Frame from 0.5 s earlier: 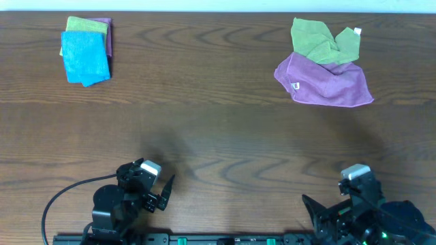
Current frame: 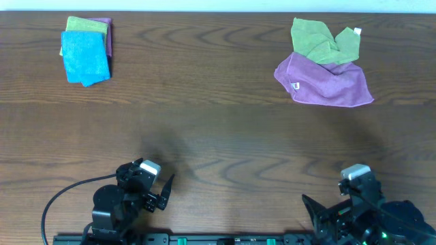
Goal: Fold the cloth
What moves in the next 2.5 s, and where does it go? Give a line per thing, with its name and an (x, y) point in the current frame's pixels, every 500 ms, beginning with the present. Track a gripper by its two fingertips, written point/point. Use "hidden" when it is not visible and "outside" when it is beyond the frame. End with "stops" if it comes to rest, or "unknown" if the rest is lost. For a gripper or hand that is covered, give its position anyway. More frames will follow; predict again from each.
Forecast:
robot's right gripper: (303, 196)/(341, 179) (311, 181)/(353, 168) (298, 173)/(334, 165) (290, 180)/(324, 171) stops

